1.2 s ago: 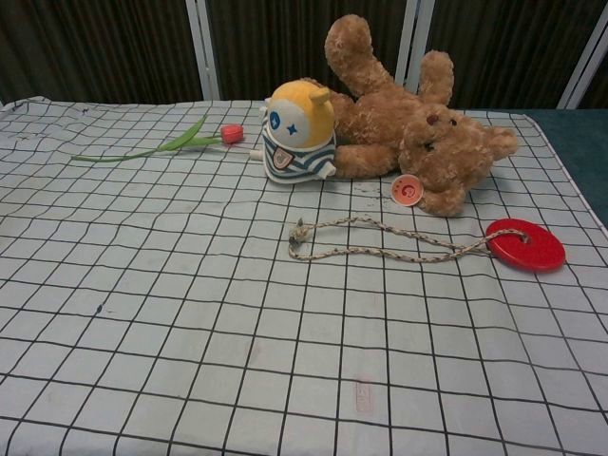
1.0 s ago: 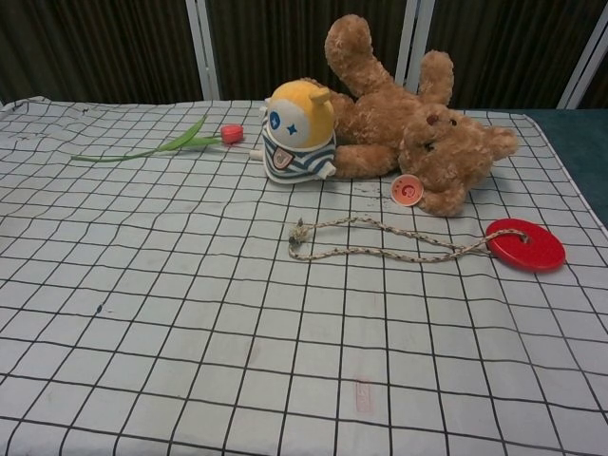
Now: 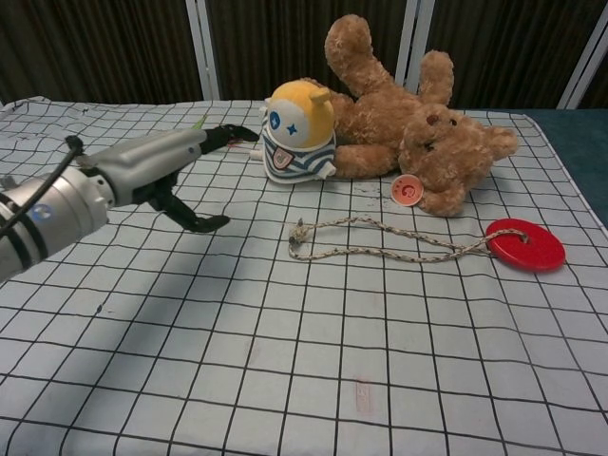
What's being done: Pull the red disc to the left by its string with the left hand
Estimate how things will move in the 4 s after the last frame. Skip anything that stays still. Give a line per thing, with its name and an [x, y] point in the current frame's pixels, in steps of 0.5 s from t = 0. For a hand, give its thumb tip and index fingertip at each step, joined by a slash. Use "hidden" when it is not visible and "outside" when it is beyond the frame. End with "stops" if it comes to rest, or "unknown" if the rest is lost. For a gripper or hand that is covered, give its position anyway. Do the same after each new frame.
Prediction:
red disc: [525, 245] [525, 245] [525, 245] [525, 245] [525, 245] [458, 245] [292, 244] [125, 245] [9, 237]
braided string loop: [399, 240] [399, 240] [399, 240] [399, 240] [398, 242] [328, 237] [168, 220] [29, 206] [3, 226]
left robot hand: [229, 219]/[258, 138] [294, 230]/[316, 159] [325, 239]/[344, 175] [324, 241]/[333, 205] [312, 239]/[314, 227] [228, 219]/[226, 211] [115, 193]/[114, 185] outside outside

